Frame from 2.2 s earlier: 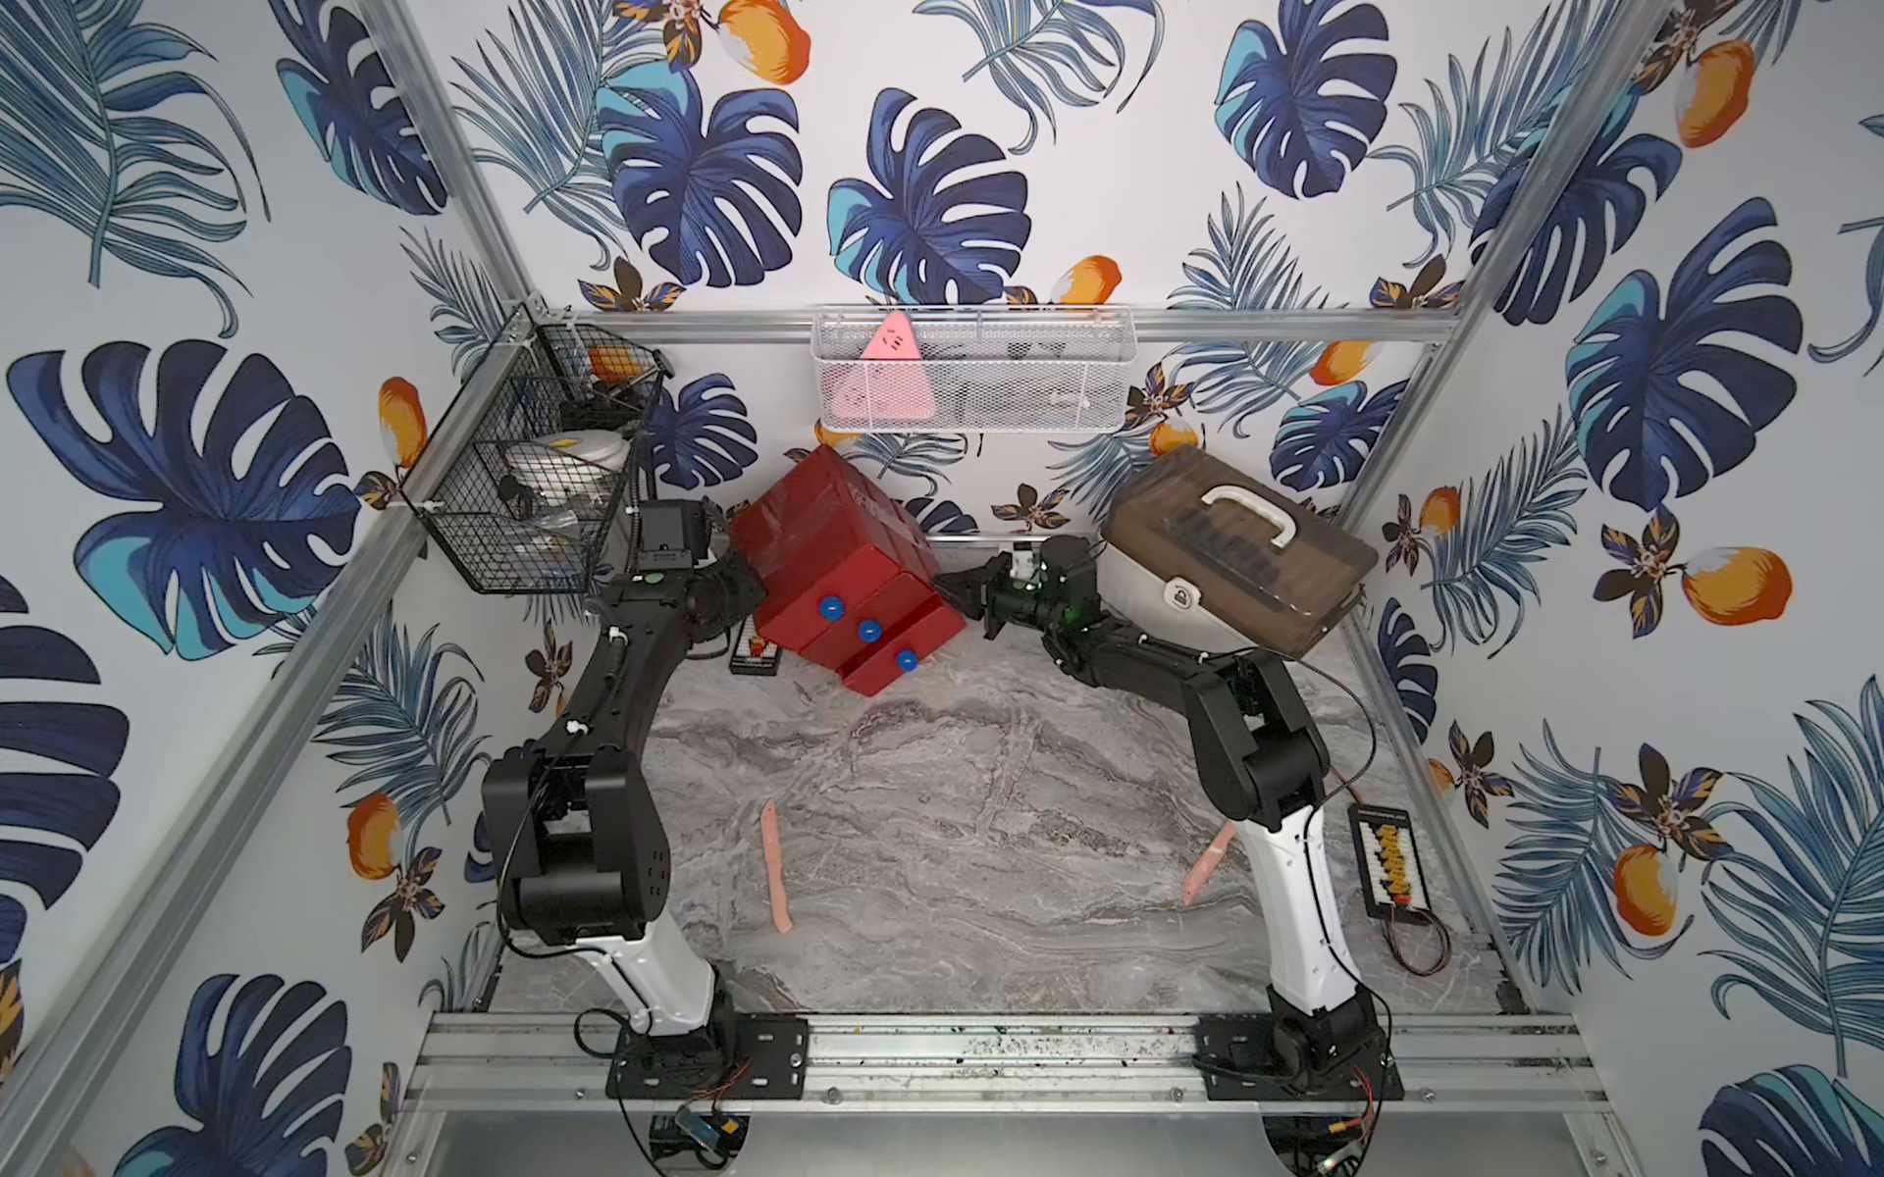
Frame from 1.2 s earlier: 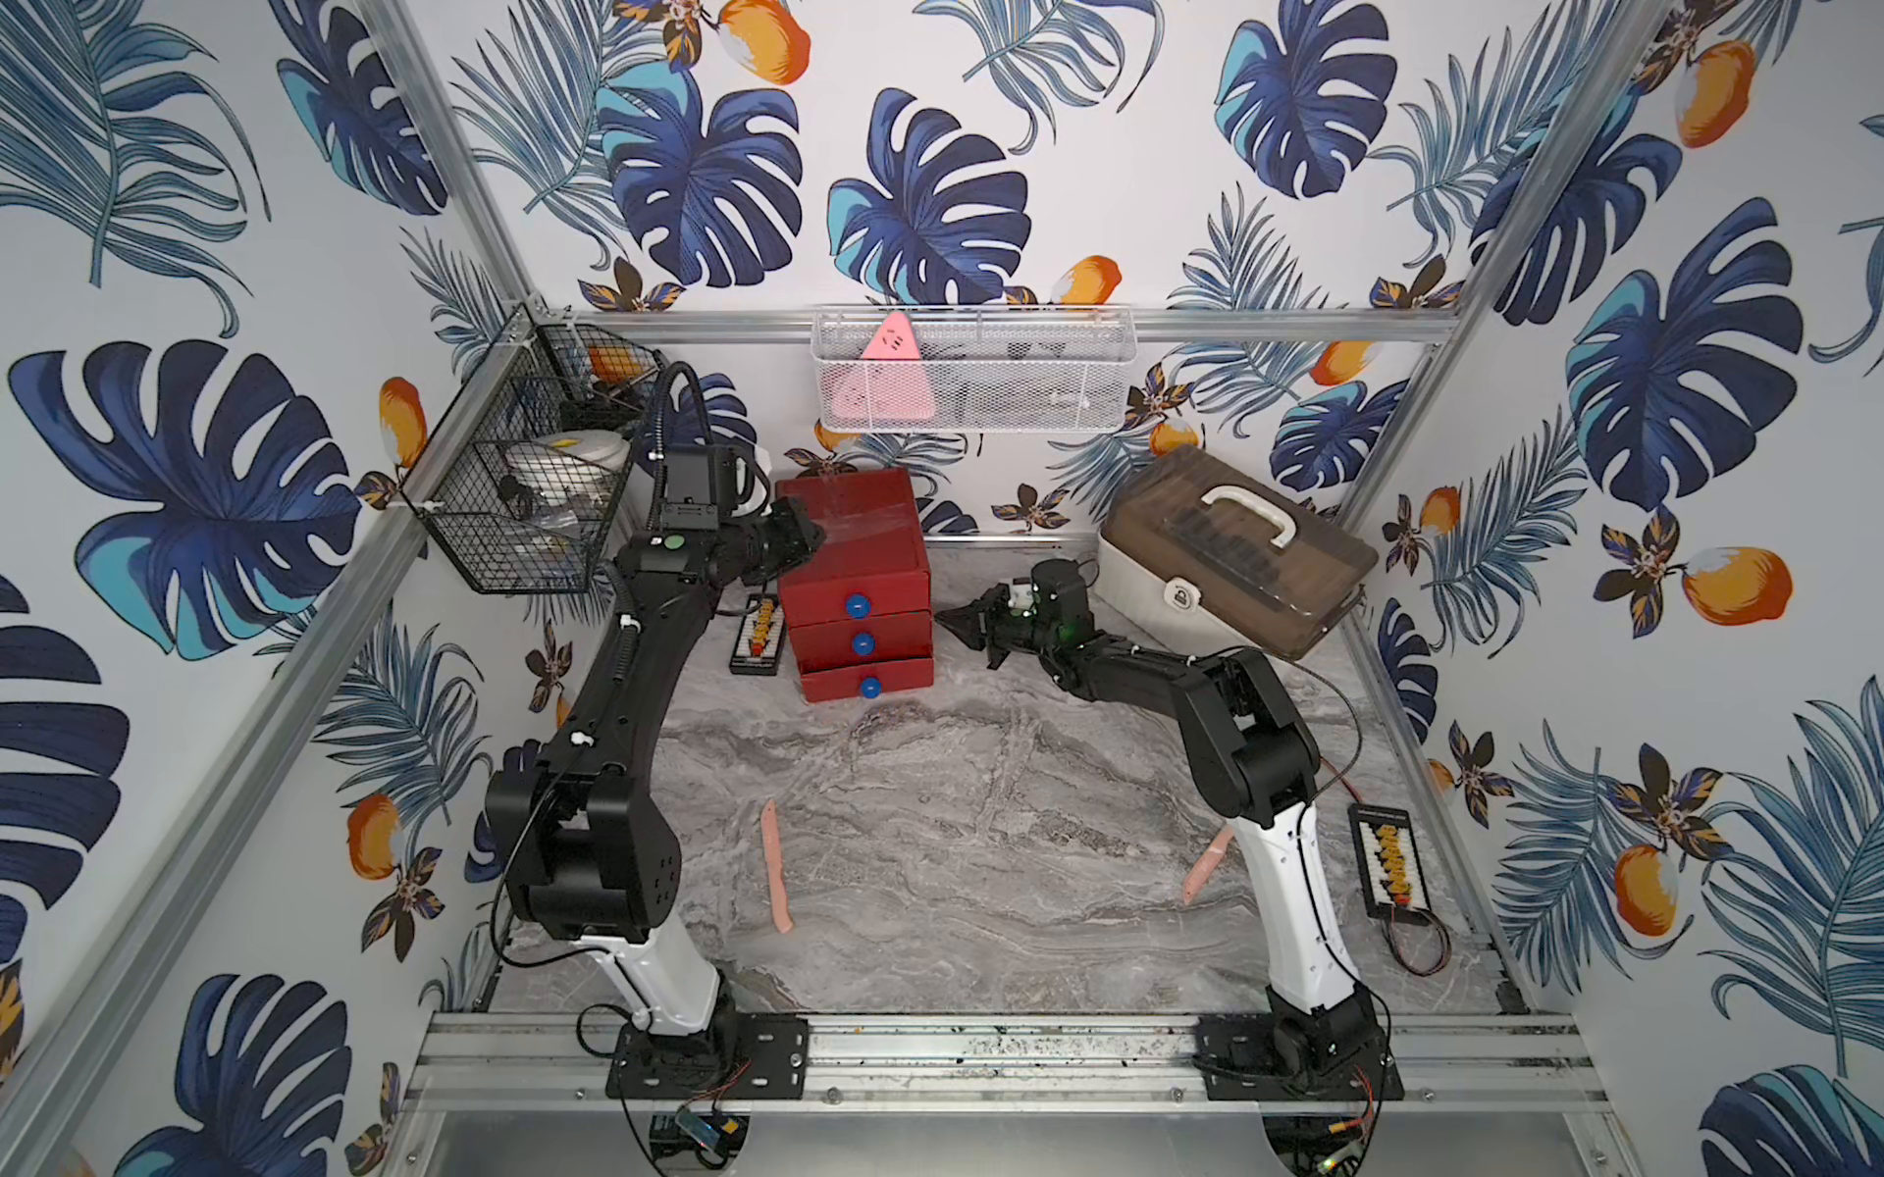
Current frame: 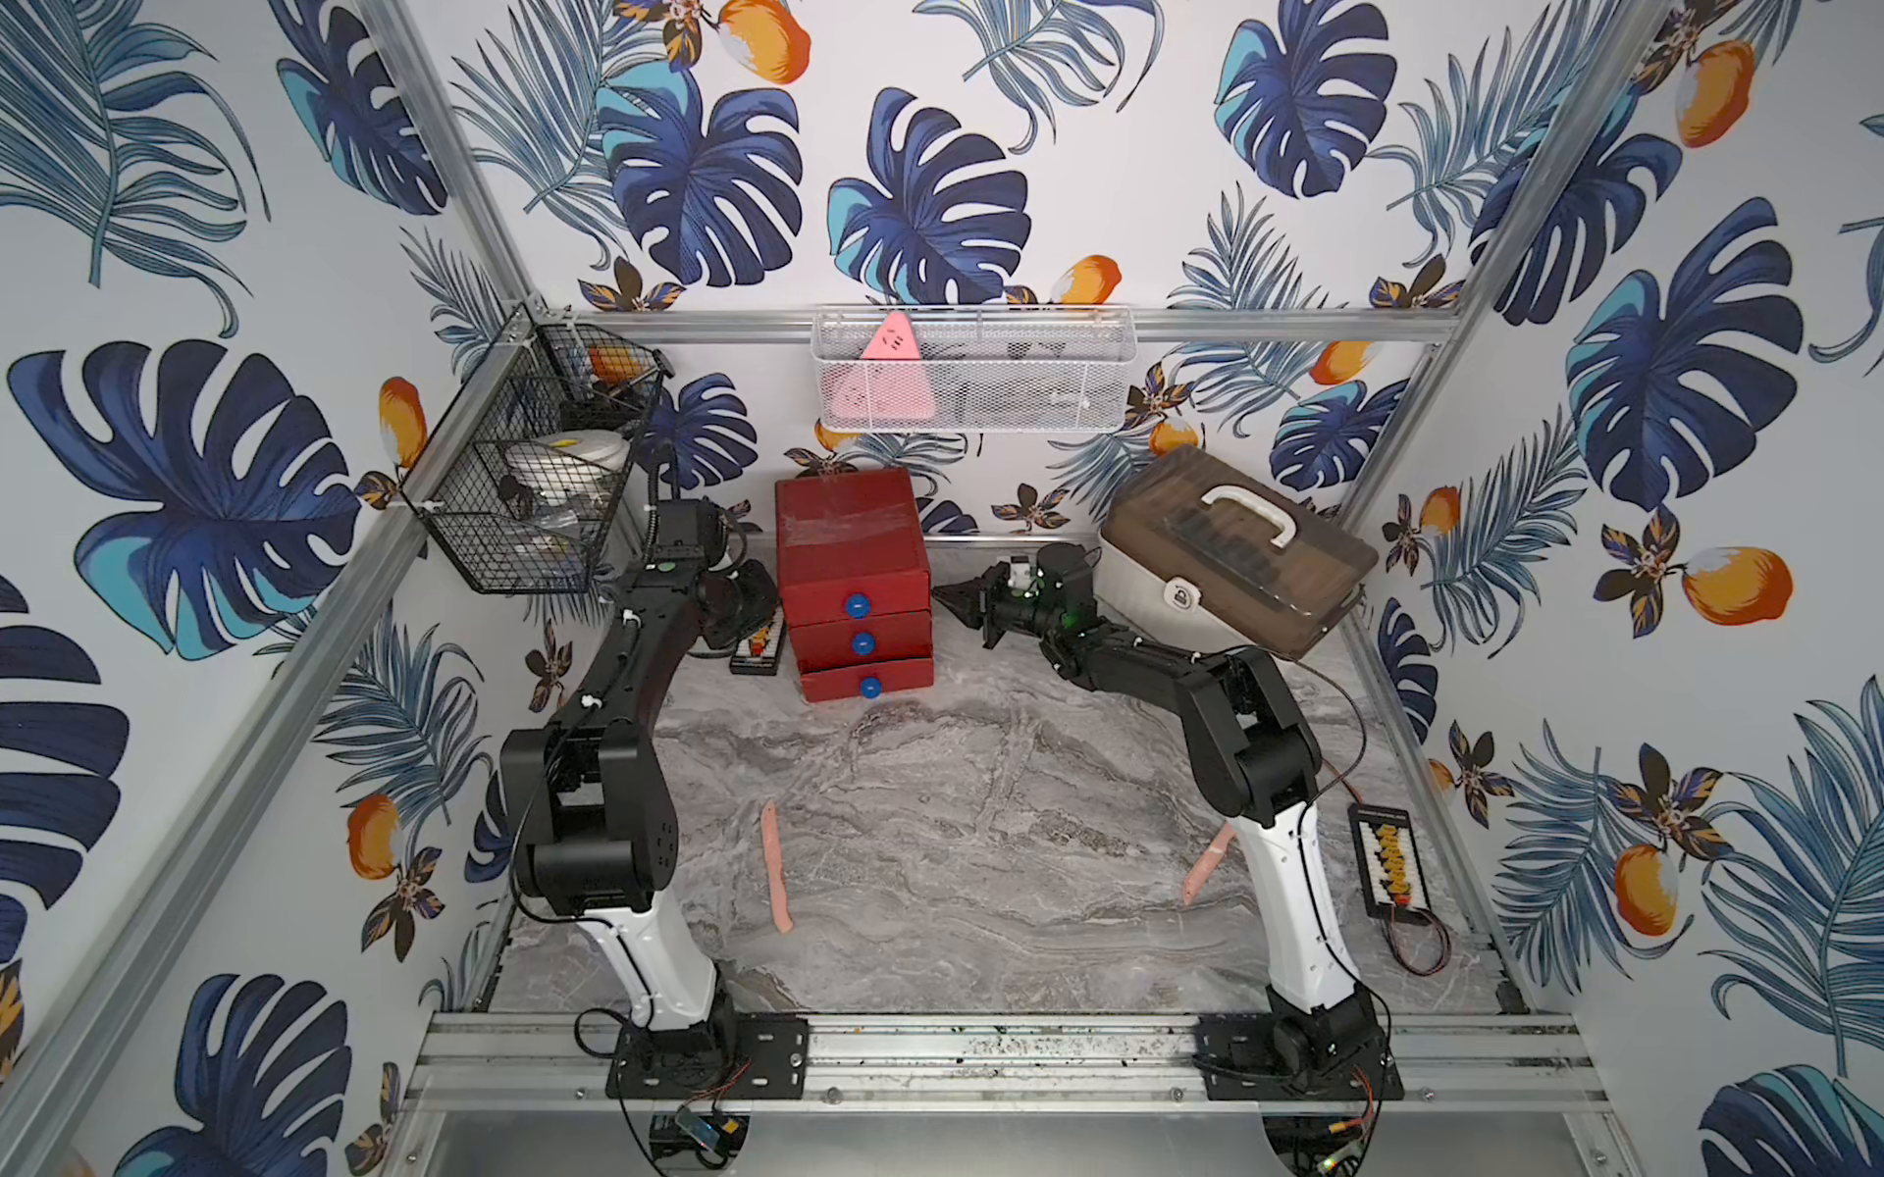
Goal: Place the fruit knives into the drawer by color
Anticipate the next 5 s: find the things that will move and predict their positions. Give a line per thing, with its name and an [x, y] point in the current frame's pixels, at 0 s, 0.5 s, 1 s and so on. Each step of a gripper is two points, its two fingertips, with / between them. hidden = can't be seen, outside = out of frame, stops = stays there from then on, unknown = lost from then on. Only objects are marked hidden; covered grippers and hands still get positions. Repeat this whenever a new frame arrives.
red drawer cabinet: [857, 577] [866, 577] [868, 601] [873, 625] stops
red drawer with blue knob: [866, 659] [880, 659] [895, 679] [900, 699] stops
robot's left gripper: [769, 609]/[771, 607] [807, 613]/[809, 612] [836, 657]/[838, 656] [843, 696]/[845, 695] [803, 706]/[805, 705] [777, 608]/[786, 606] [842, 613]/[906, 600] [863, 621]/[926, 607] stops
robot's right gripper: [932, 589]/[932, 591] [938, 579]/[938, 581] [947, 587]/[947, 590] [958, 615]/[958, 617] [1002, 624]/[1002, 626] [989, 671]/[1006, 709] [960, 731]/[975, 765] [941, 724]/[953, 755] [936, 723]/[944, 745] [941, 732]/[944, 742] [936, 706]/[943, 731]

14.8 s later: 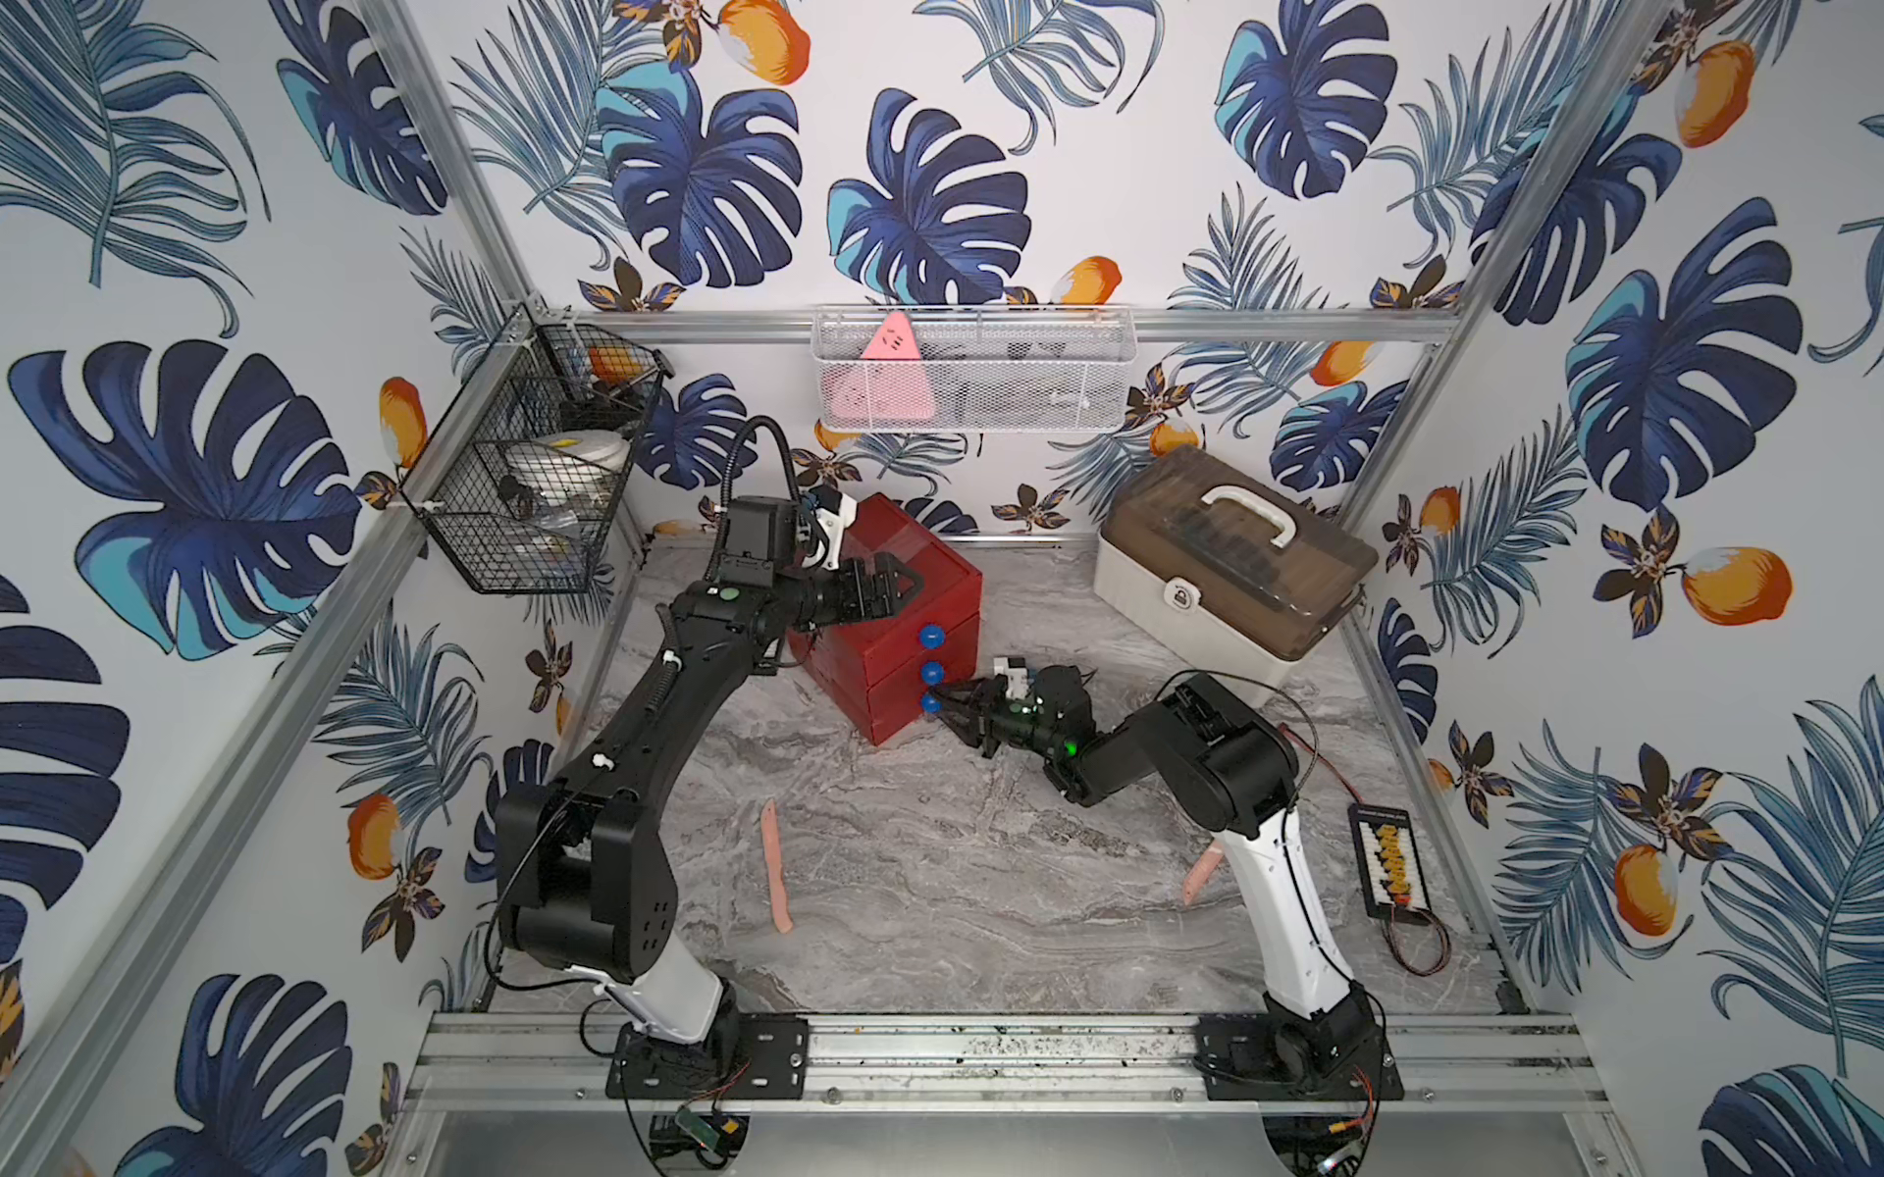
red drawer with blue knob: [895, 677] [916, 691] [938, 709] stops
robot's left gripper: [866, 601]/[920, 590] [864, 601]/[918, 588] [863, 599]/[915, 585] [860, 598]/[912, 582] [862, 608]/[919, 589] [912, 607]/[980, 611] [972, 737]/[1040, 768] [972, 784]/[1040, 819] [964, 792]/[1032, 828] stops
robot's right gripper: [931, 691]/[933, 706] [952, 702]/[952, 718] [976, 731]/[977, 747] [1006, 707]/[1006, 750] [1060, 689]/[1097, 739] [1164, 745]/[1224, 803] [1197, 805]/[1245, 846] [1198, 820]/[1237, 852] [1202, 833]/[1228, 854] [1212, 843]/[1229, 857] [1213, 836]/[1222, 842]

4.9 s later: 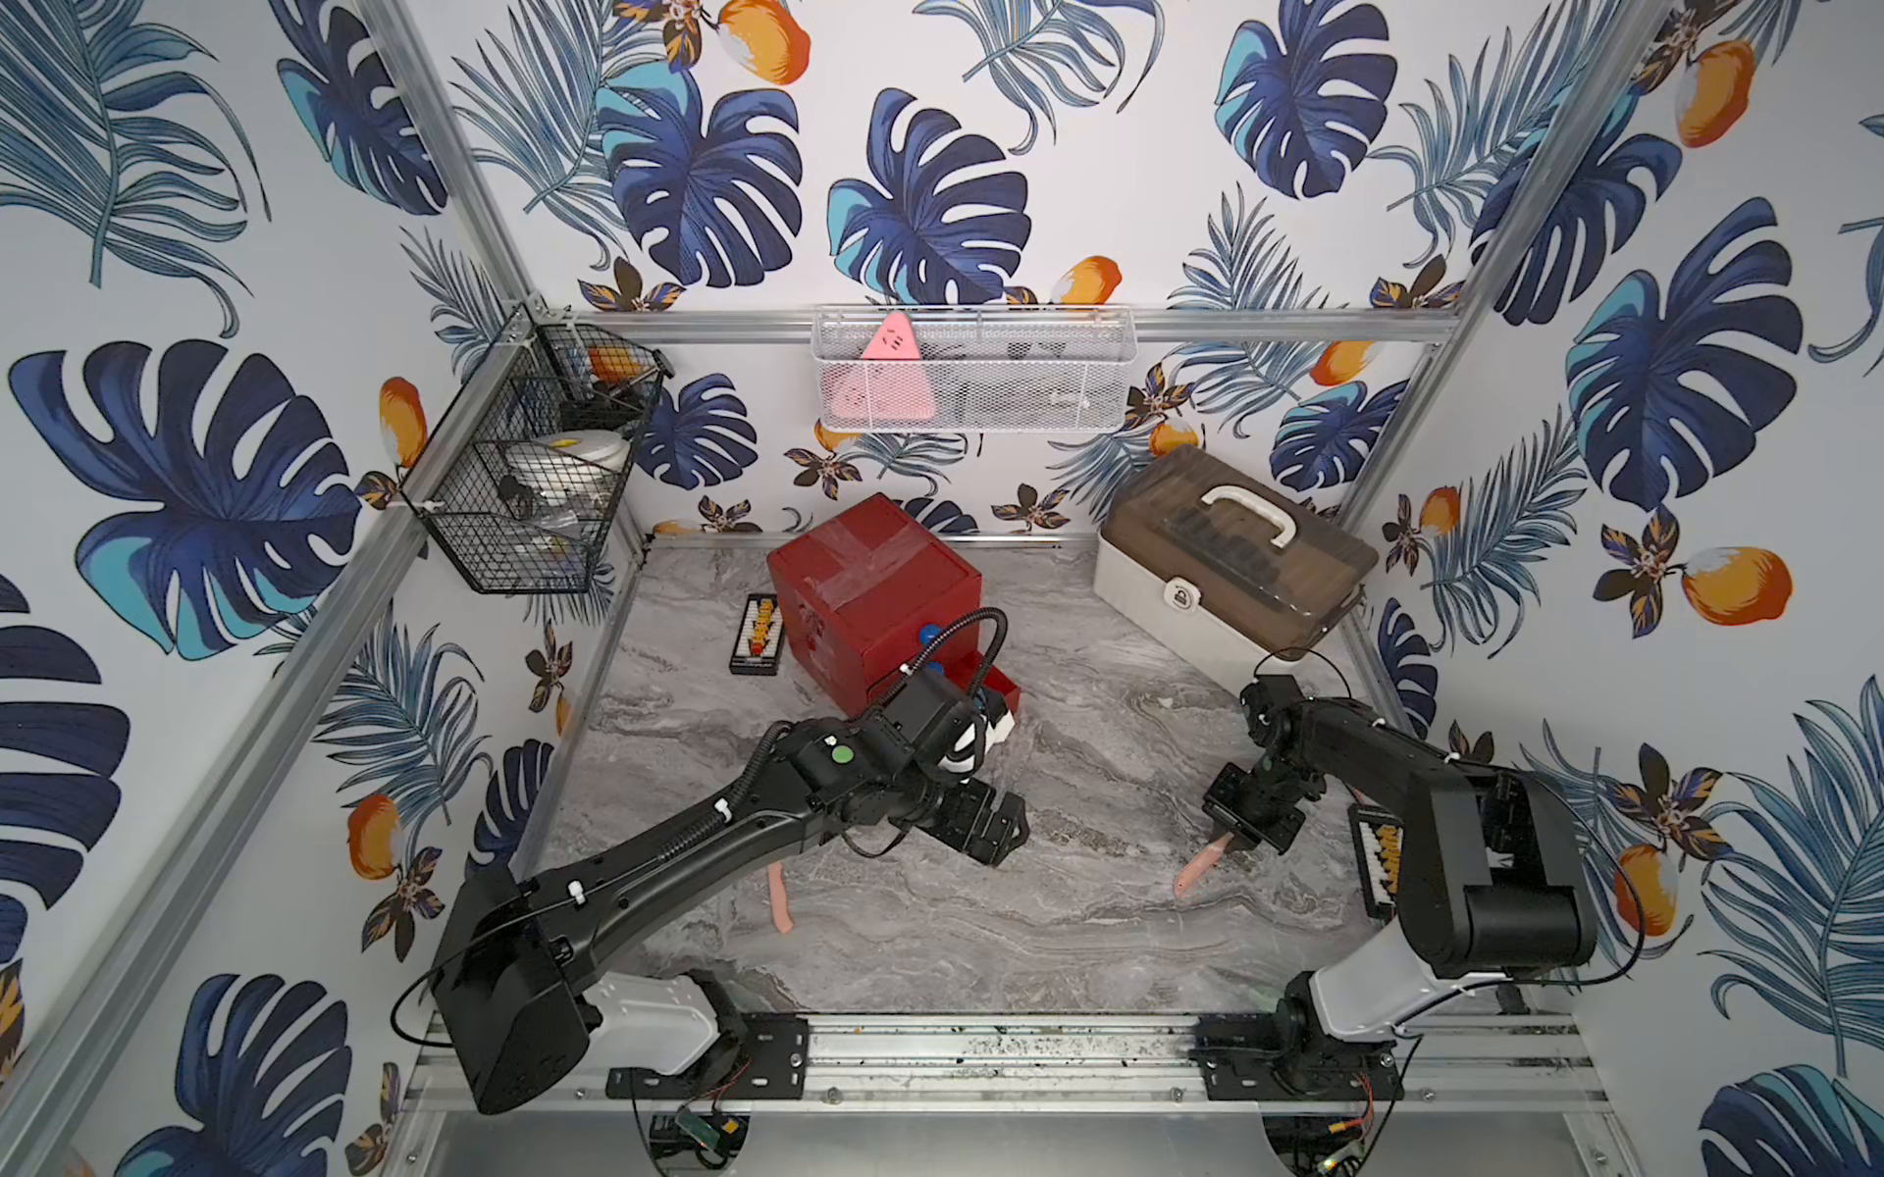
pink fruit knife: [1216, 847] [1218, 836] [1203, 821] [1146, 789] [1048, 743] [966, 721] stops
robot's left gripper: [960, 802]/[1027, 837] [977, 810]/[1042, 841] [998, 778]/[1064, 809] [972, 715]/[1040, 743] [913, 685]/[983, 709] [874, 697]/[946, 719] [859, 712]/[932, 731] [842, 741]/[916, 749] [761, 807]/[841, 792] [739, 886]/[805, 854] [757, 909]/[804, 880]
robot's right gripper: [1217, 844]/[1223, 849] [1216, 825]/[1223, 830] [1209, 811]/[1216, 817] [1147, 776]/[1154, 781] [1038, 726]/[1044, 732] [963, 701]/[967, 707] [945, 693]/[953, 705] [942, 674]/[965, 713] [942, 736]/[973, 779] [892, 816]/[928, 855] [892, 827]/[927, 865]

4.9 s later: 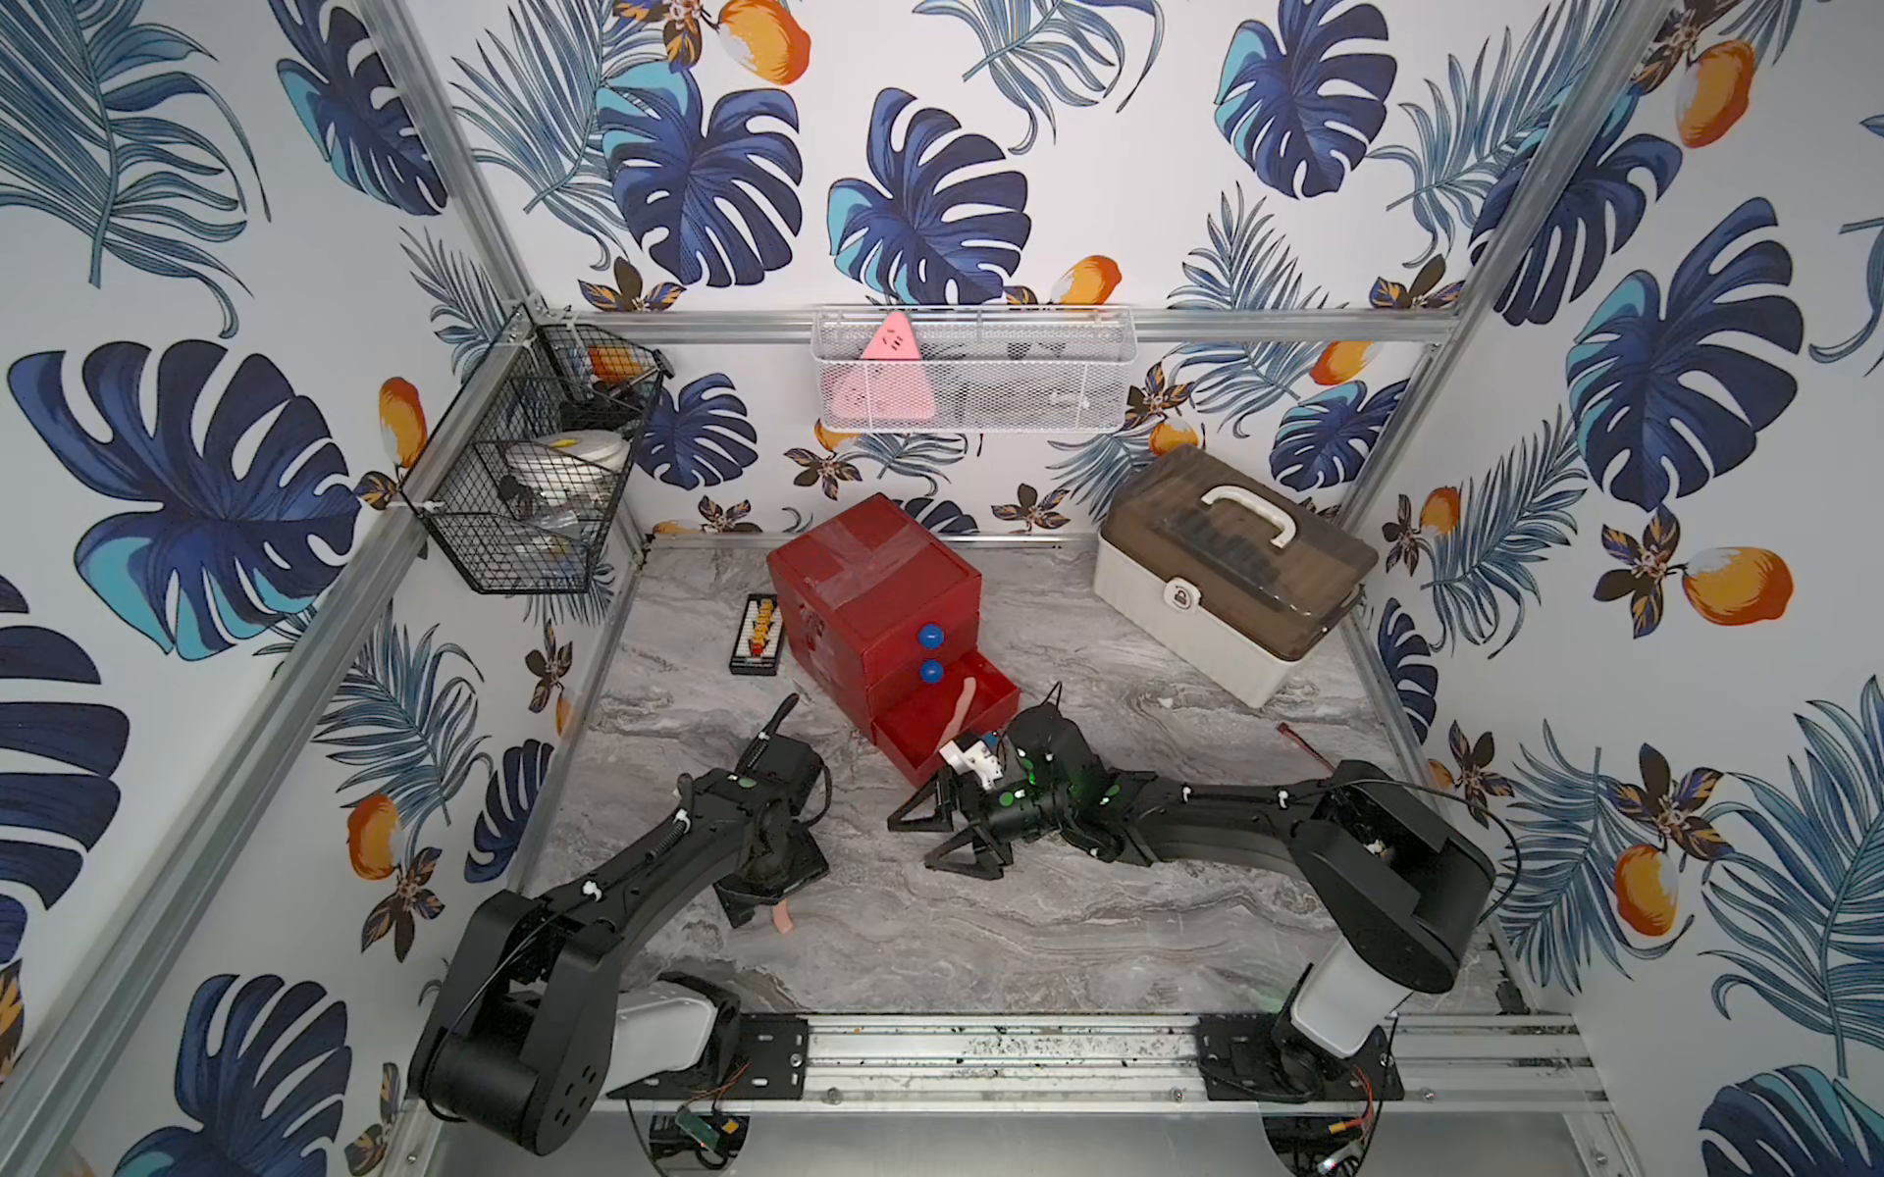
pink fruit knife: [774, 868] [774, 868] [789, 853] [804, 839] [808, 852] [830, 860] [851, 879] stops
robot's left gripper: [752, 908]/[805, 877] [766, 894]/[789, 879] [799, 827]/[808, 821] [804, 849]/[814, 844] [805, 860]/[815, 855] [832, 869]/[842, 865] [849, 889]/[859, 885] [851, 901]/[862, 897] [858, 906]/[869, 902] [859, 913]/[881, 904] [853, 897]/[928, 878]
robot's right gripper: [890, 825]/[925, 863] [906, 826]/[939, 865] [914, 817]/[946, 856] [911, 819]/[943, 859] [907, 820]/[937, 862] [887, 827]/[913, 871] [856, 837]/[875, 873] [849, 844]/[858, 863] [849, 860]/[854, 870] [857, 872]/[859, 876] [866, 852]/[868, 855]

